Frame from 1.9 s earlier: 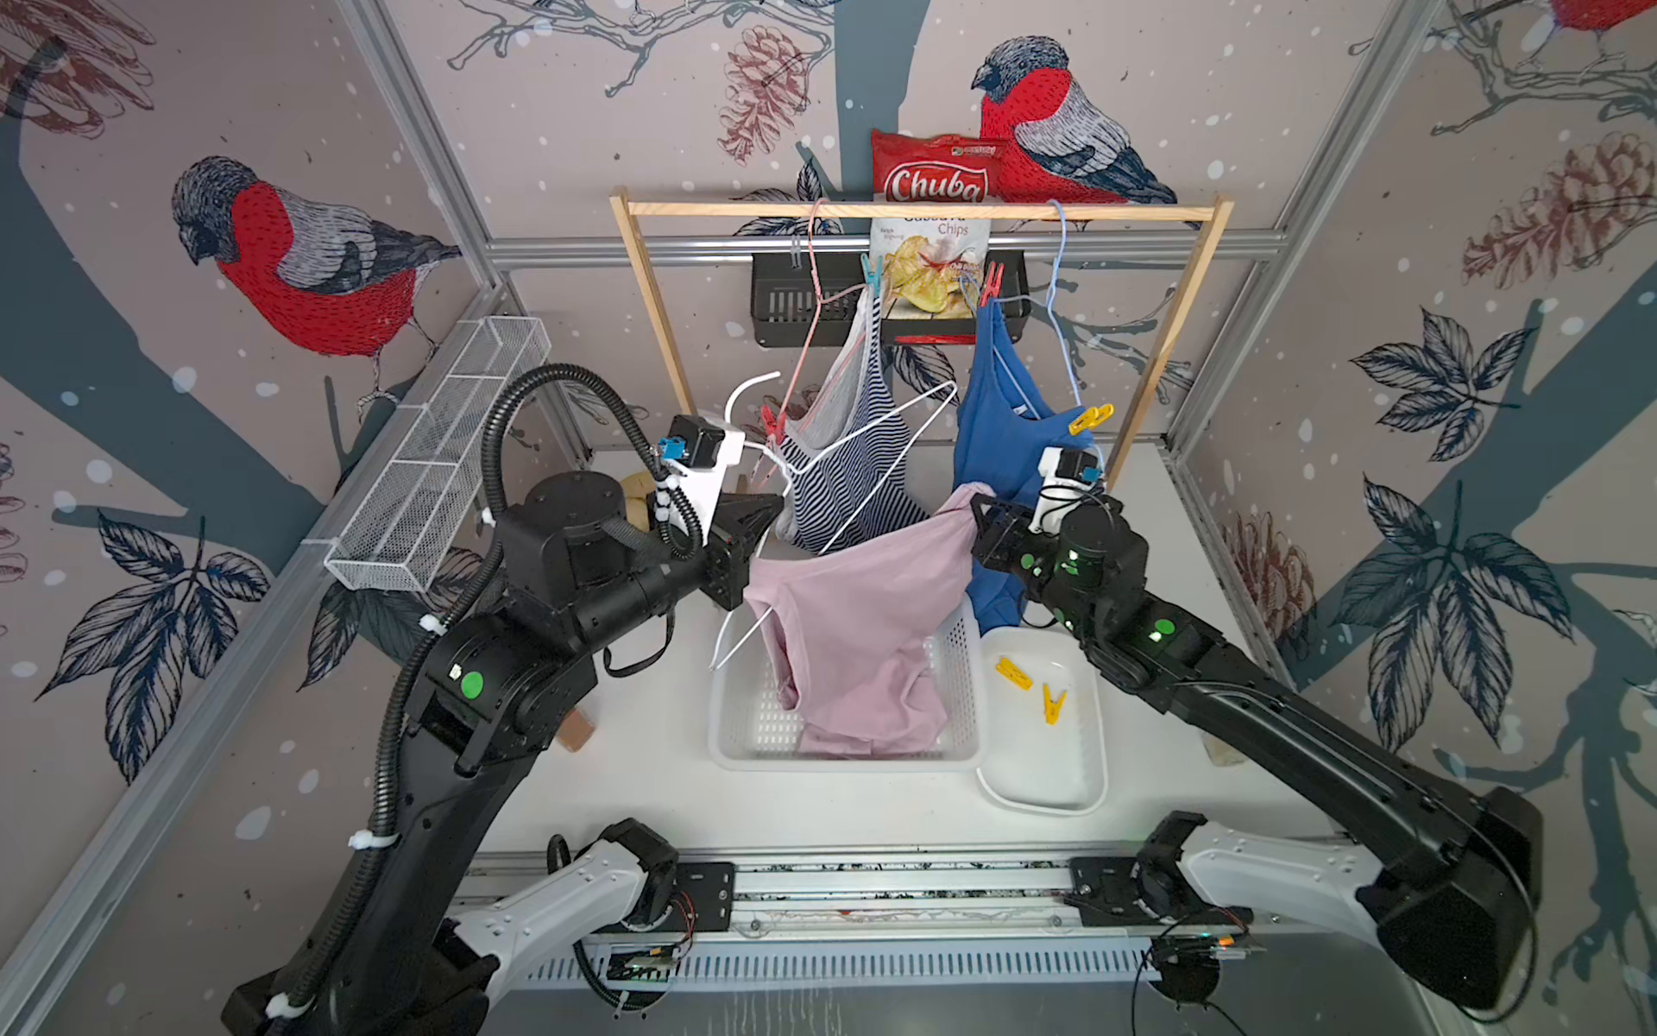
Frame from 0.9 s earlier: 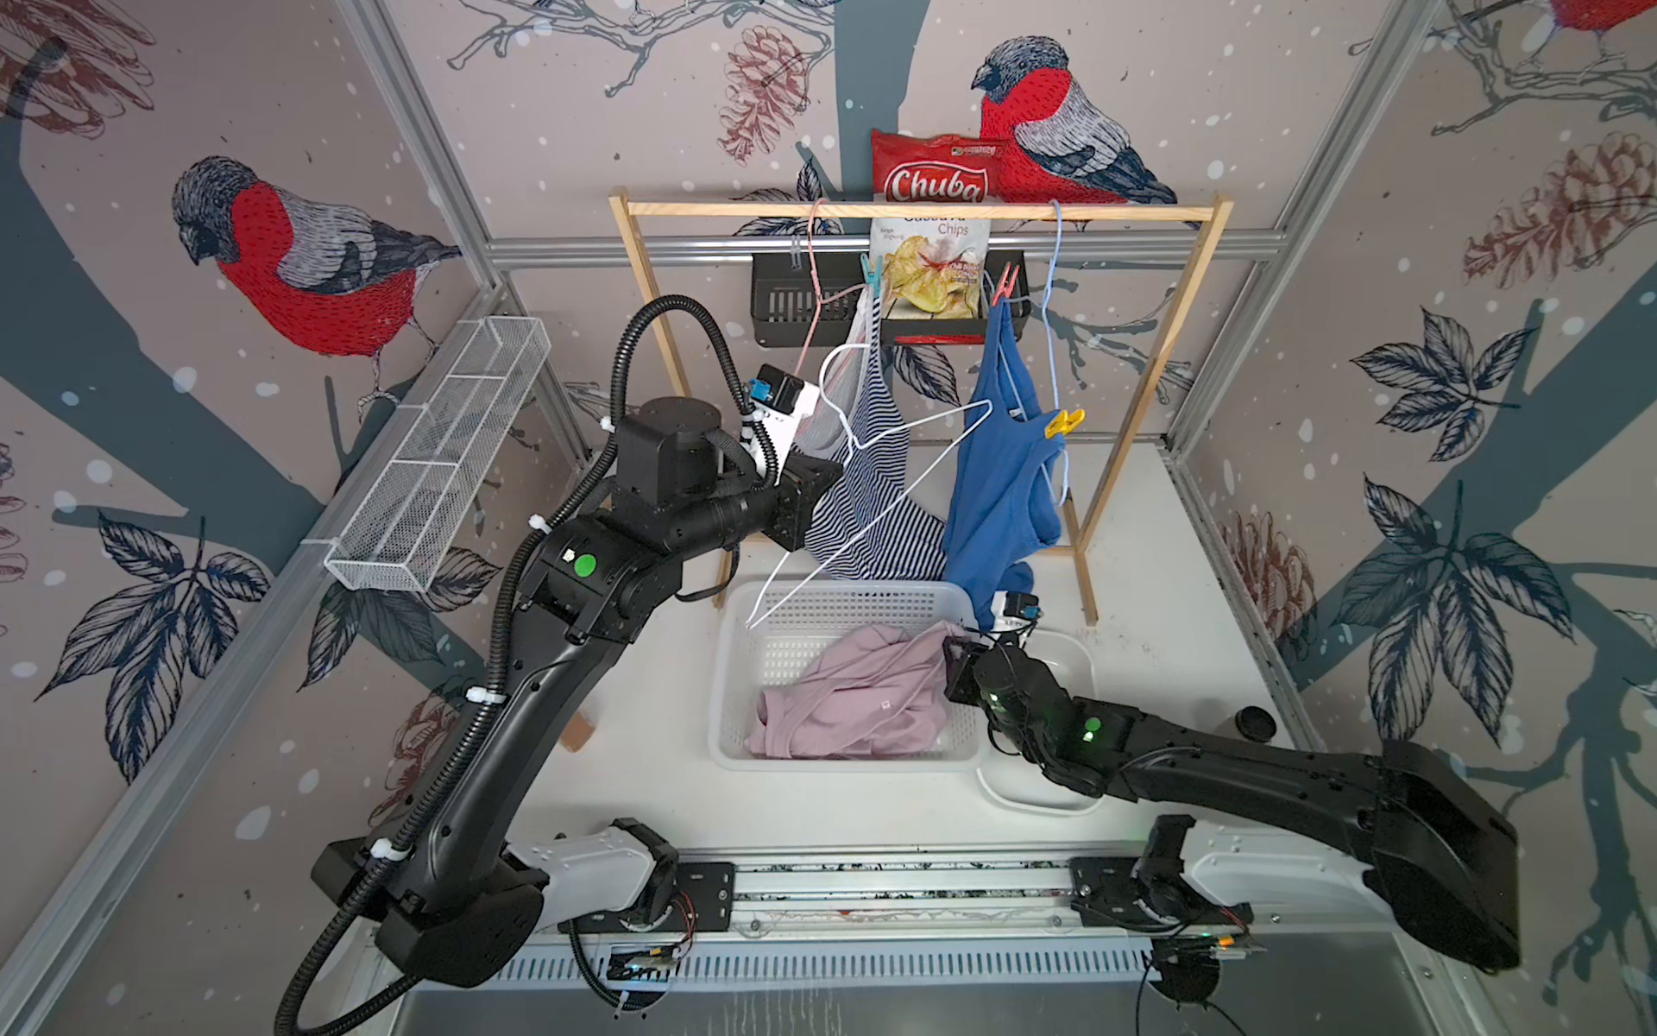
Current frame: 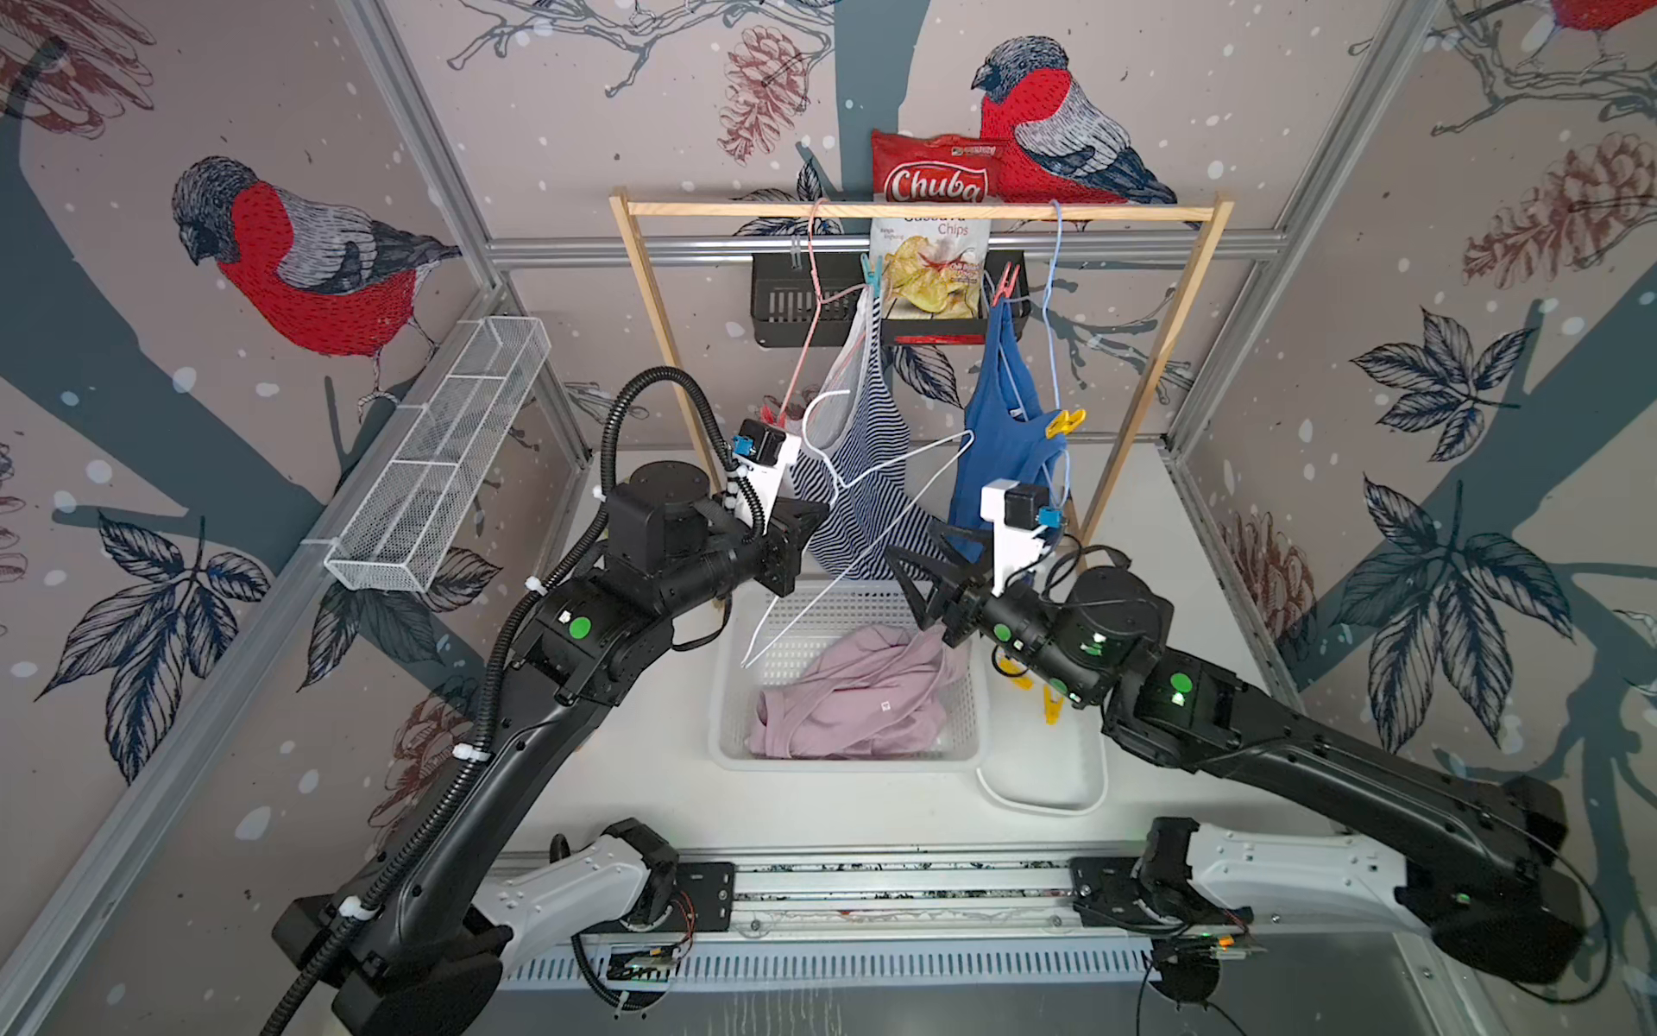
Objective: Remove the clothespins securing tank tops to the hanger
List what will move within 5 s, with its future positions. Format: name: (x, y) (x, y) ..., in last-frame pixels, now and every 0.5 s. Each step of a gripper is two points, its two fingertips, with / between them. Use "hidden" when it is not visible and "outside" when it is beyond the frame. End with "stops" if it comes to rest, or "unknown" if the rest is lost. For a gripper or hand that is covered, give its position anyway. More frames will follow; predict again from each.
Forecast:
white wire hanger: (847, 510) (847, 518) (852, 513) (865, 536) (896, 557) (911, 531) (900, 484) (829, 400) (708, 322) (692, 333) (751, 324)
robot's left gripper: (824, 508)/(826, 509) (824, 514)/(826, 516) (828, 504)/(831, 506) (834, 506)/(837, 507) (828, 533)/(871, 580) (817, 611)/(836, 638) (808, 626)/(810, 629) (739, 574)/(741, 576) (661, 502)/(664, 502) (668, 502)/(671, 503) (712, 474)/(715, 474)
robot's right gripper: (887, 548)/(927, 525) (840, 448)/(884, 422) (816, 480)/(851, 448) (834, 461)/(836, 459) (888, 490)/(891, 487) (903, 475)/(906, 471) (901, 483)/(924, 449) (943, 511)/(992, 431) (933, 536)/(985, 463) (909, 539)/(963, 475) (917, 543)/(972, 485)

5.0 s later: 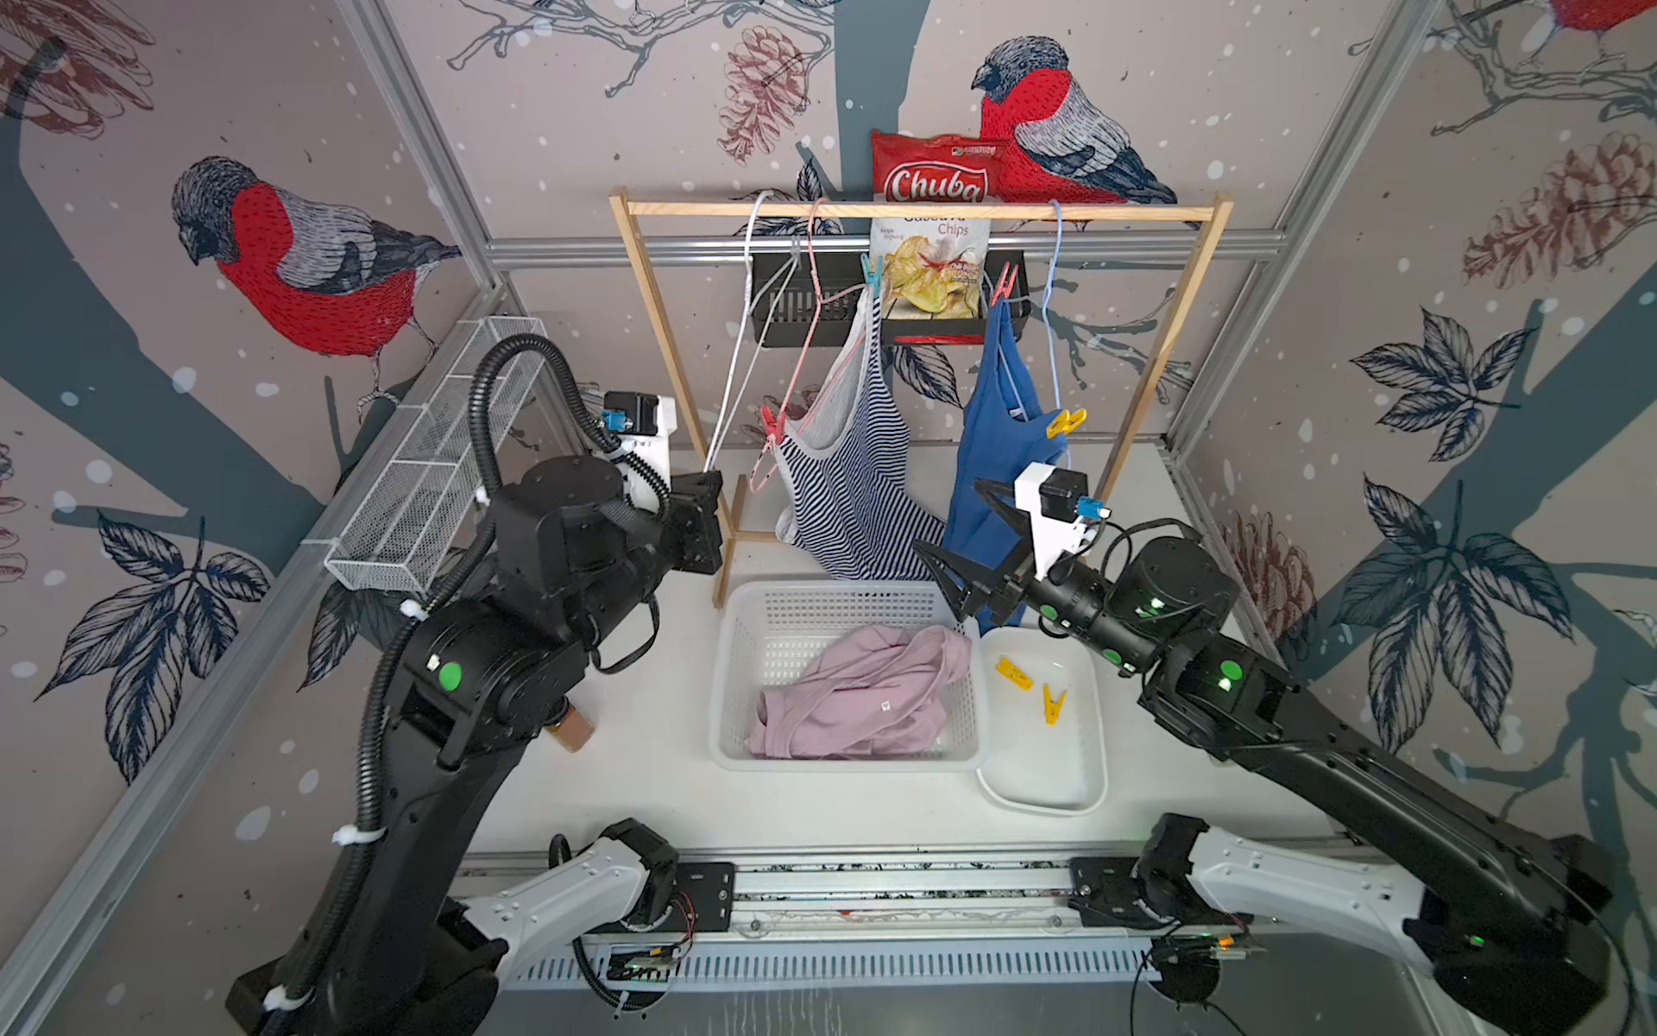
white wire hanger: (751, 324) (715, 290) (728, 319) (732, 330) (735, 337) (738, 337) stops
robot's left gripper: (712, 474)/(715, 474) (696, 404)/(699, 404) (701, 432)/(706, 432) (622, 431)/(698, 426) (683, 423)/(746, 457) (749, 433)/(798, 469) (753, 439)/(803, 466) (771, 454)/(802, 470) (780, 465)/(782, 467) (794, 451)/(814, 460) (794, 447)/(816, 453)
robot's right gripper: (917, 543)/(972, 485) (923, 556)/(977, 503) (936, 554)/(993, 510) (922, 548)/(978, 507) (917, 553)/(972, 514) (938, 556)/(993, 519) (959, 566)/(1015, 531) (969, 568)/(1026, 533) (970, 570)/(1027, 536) (982, 570)/(1039, 537) (992, 574)/(1049, 540)

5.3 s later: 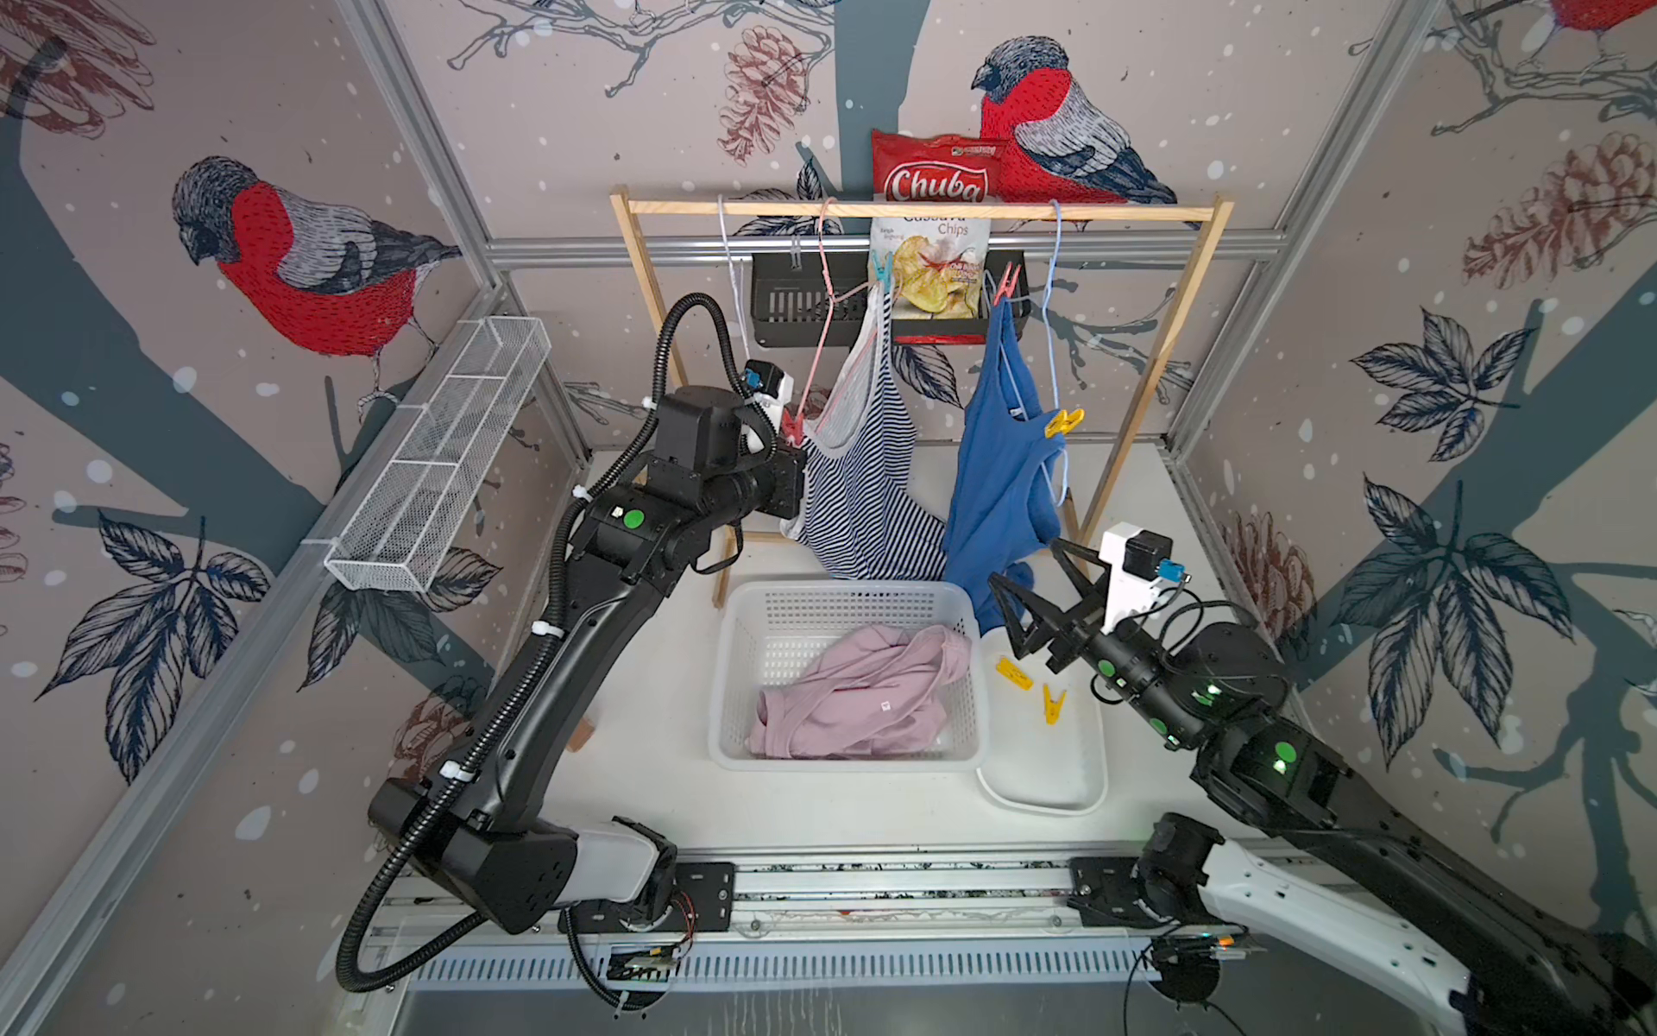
striped tank top: (862, 474) (865, 472) (845, 462) (830, 466) (827, 461) (836, 453) (852, 514) (868, 599) (874, 644) (892, 641) (905, 648)
pink wire hanger: (836, 342) (841, 335) (813, 312) (796, 333) (788, 332) (779, 276) (799, 334) (867, 459) (902, 520) (924, 523) (945, 542)
teal clothespin: (880, 277) (892, 282) (864, 253) (870, 266) (890, 247) (906, 144) (946, 213) (987, 383) (1014, 475) (1040, 479) (1090, 502)
red clothespin: (792, 427) (787, 413) (763, 402) (733, 446) (691, 485) (634, 474) (641, 516) (725, 571) (766, 600) (782, 587) (784, 600)
robot's left gripper: (799, 456)/(803, 457) (797, 443)/(800, 443) (768, 426)/(770, 427) (747, 472)/(750, 473) (720, 497)/(723, 498) (673, 478)/(676, 480) (689, 527)/(692, 530) (749, 590)/(751, 592) (781, 622)/(783, 625) (793, 608)/(794, 611) (801, 620)/(802, 623)
robot's right gripper: (993, 575)/(1051, 542) (990, 575)/(1048, 543) (979, 569)/(1037, 538) (963, 563)/(1019, 531) (948, 547)/(1003, 515) (946, 540)/(1003, 512) (961, 531)/(1020, 506) (1010, 518)/(1067, 485) (996, 451)/(1054, 402) (1051, 456)/(1081, 402) (1079, 513)/(1094, 448)

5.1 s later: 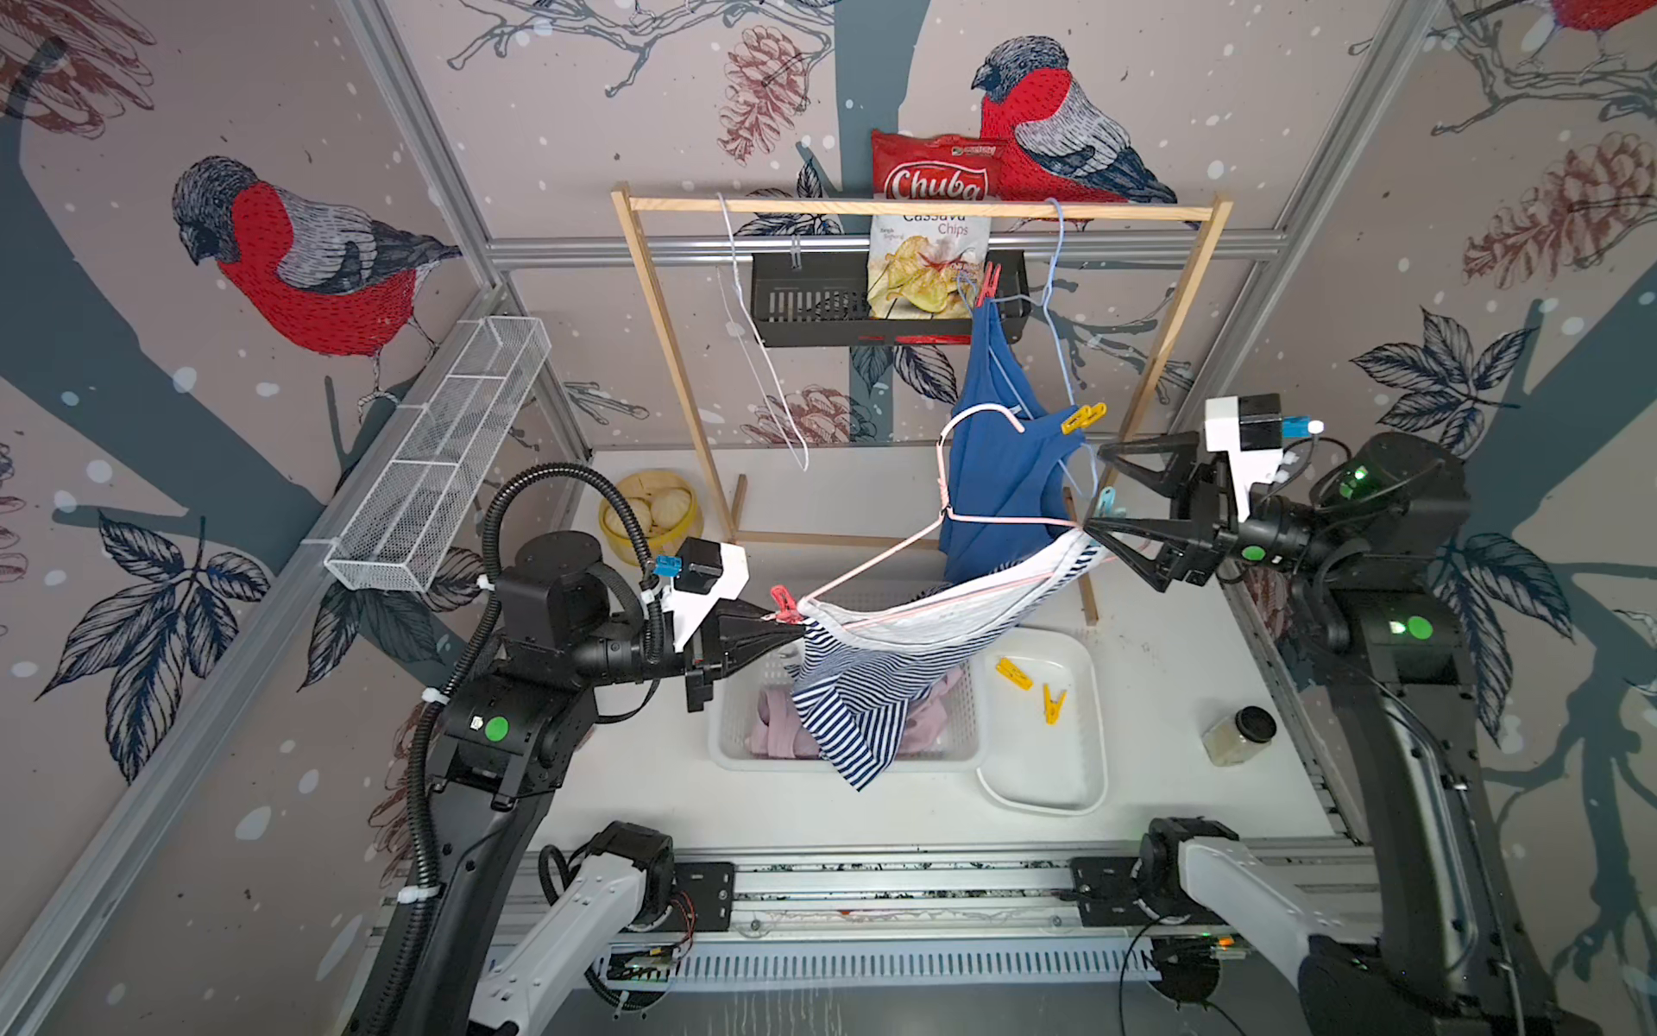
striped tank top: (909, 650) (911, 653) (911, 653) (911, 653) (909, 650) (906, 647) (898, 632) (896, 616) (892, 599) (882, 599) (876, 604)
pink wire hanger: (950, 546) (955, 552) (955, 552) (955, 552) (952, 549) (948, 546) (940, 521) (931, 505) (909, 469) (893, 466) (888, 472)
teal clothespin: (1103, 508) (1111, 521) (1111, 520) (1111, 518) (1104, 510) (1095, 500) (1113, 565) (1076, 629) (1009, 665) hidden hidden
red clothespin: (784, 603) (784, 609) (784, 609) (784, 609) (786, 606) (787, 603) (779, 588) (767, 585) (749, 565) stops
robot's left gripper: (801, 624)/(802, 627) (802, 628)/(803, 631) (803, 628)/(803, 631) (803, 628)/(803, 631) (804, 625)/(804, 628) (803, 621)/(804, 625) (797, 602)/(798, 605) (786, 595)/(787, 598) (765, 578)/(767, 581) stops
robot's right gripper: (1088, 521)/(1100, 454) (1112, 535)/(1110, 475) (1111, 531)/(1105, 480) (1100, 525)/(1095, 493) (1093, 505)/(1092, 500) (1098, 462)/(1098, 458) (1119, 529)/(1122, 525) (1086, 597)/(1088, 596) (989, 643)/(993, 643) (1041, 656)/(1045, 657) (1026, 660)/(1057, 674)

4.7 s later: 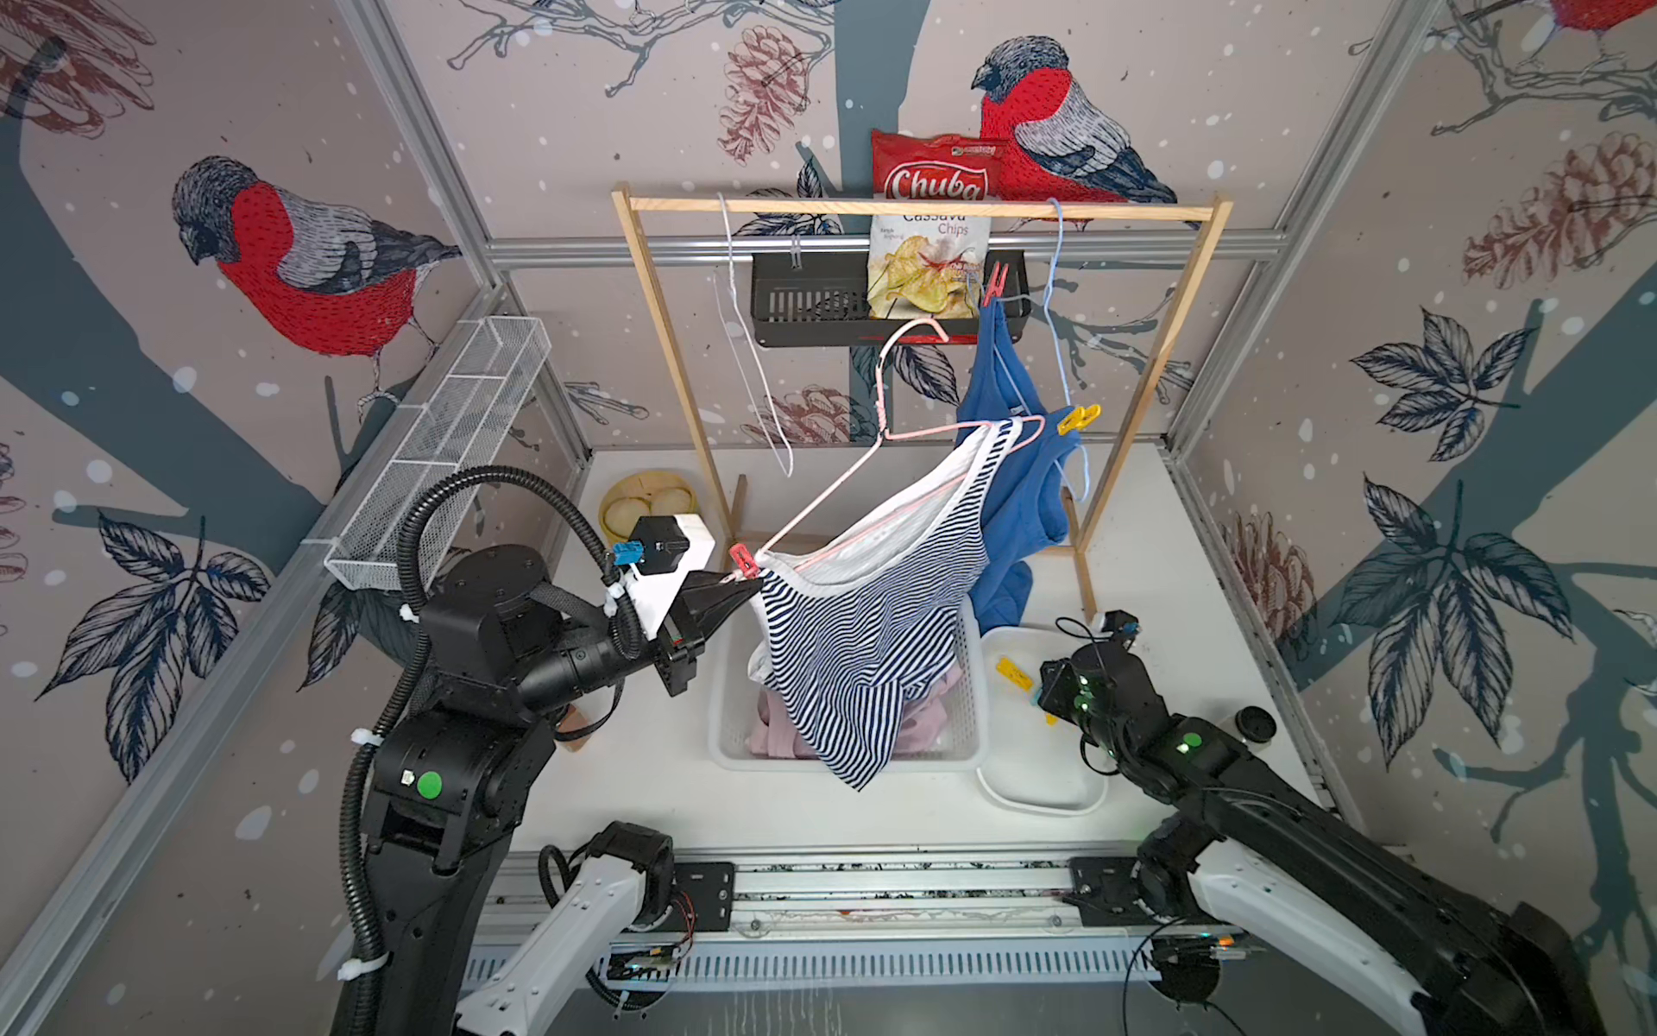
striped tank top: (878, 601) (875, 606) (873, 611) (875, 616) (875, 611) (875, 611) (879, 622) (880, 622) (878, 620) (877, 635) (876, 654)
pink wire hanger: (888, 469) (888, 474) (888, 479) (891, 476) (896, 469) (900, 467) (911, 487) (906, 488) (897, 485) (887, 522) (876, 569)
red clothespin: (743, 559) (748, 561) (753, 561) (761, 554) (764, 546) (764, 542) (785, 564) (783, 566) (782, 571) (771, 567) (757, 561)
robot's left gripper: (758, 575)/(760, 578) (762, 581)/(763, 584) (764, 578)/(766, 581) (767, 573)/(769, 576) (770, 566)/(772, 568) (772, 561)/(774, 563) (742, 522)/(793, 601) (762, 525)/(797, 586) (780, 547)/(784, 554) (759, 537)/(763, 541) (709, 514)/(714, 517)
robot's right gripper: (1043, 667)/(1056, 673) (1016, 629)/(1047, 640) (896, 570)/(948, 539) (922, 441)/(983, 411) (871, 422)/(926, 384) (873, 397)/(878, 393) (895, 425)/(899, 421) (883, 423)/(886, 419) (870, 420)/(874, 416) (853, 436)/(857, 432) (822, 478)/(826, 475)

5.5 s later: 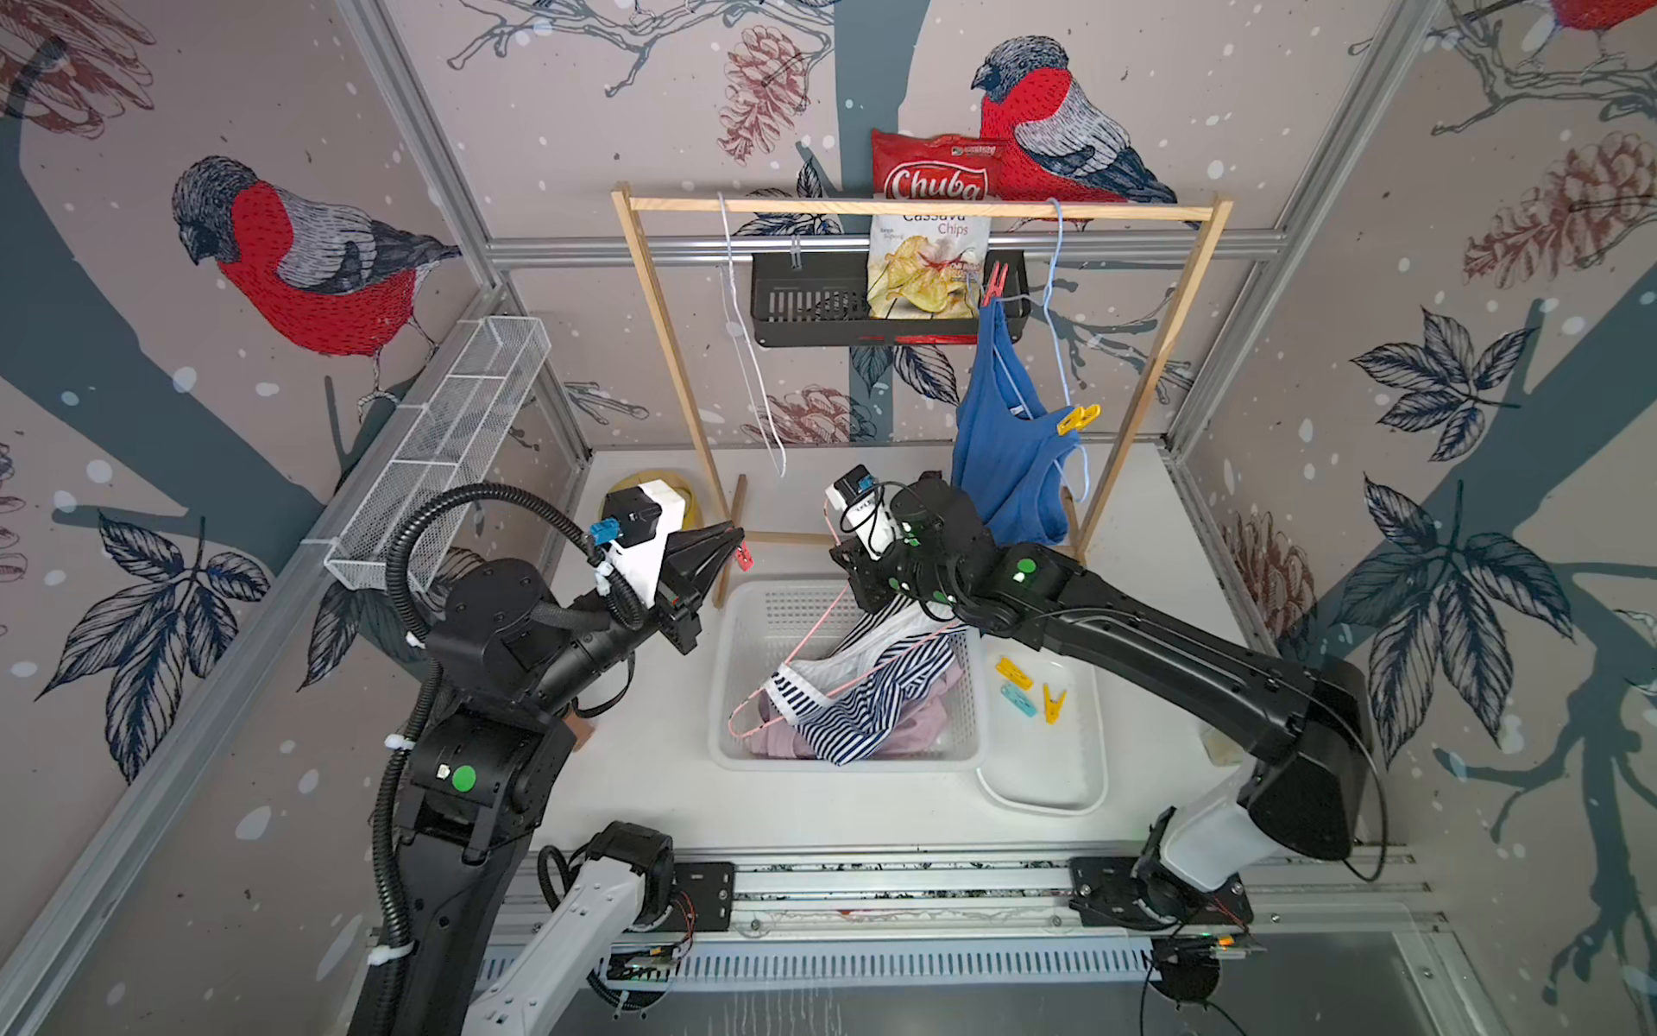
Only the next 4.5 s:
red clothespin: (743, 554) (778, 585) (807, 574) (828, 570) (847, 570) (856, 573) (855, 570) (925, 581) (1043, 605) (1064, 635)
robot's left gripper: (735, 525)/(739, 529) (778, 559)/(781, 562) (798, 542)/(800, 544) (834, 537)/(835, 539) (848, 540)/(849, 543) (851, 543)/(853, 546) (856, 554)/(858, 561) (827, 516)/(862, 568) (794, 560)/(839, 573) (779, 606)/(832, 596)
robot's right gripper: (831, 555)/(834, 552) (826, 568)/(850, 555) (873, 588)/(902, 566) (882, 592)/(894, 556) (860, 593)/(869, 555) (845, 603)/(851, 574) (850, 594)/(851, 590) (865, 598)/(868, 590) (1029, 616)/(1037, 618) (1044, 661)/(1053, 665)

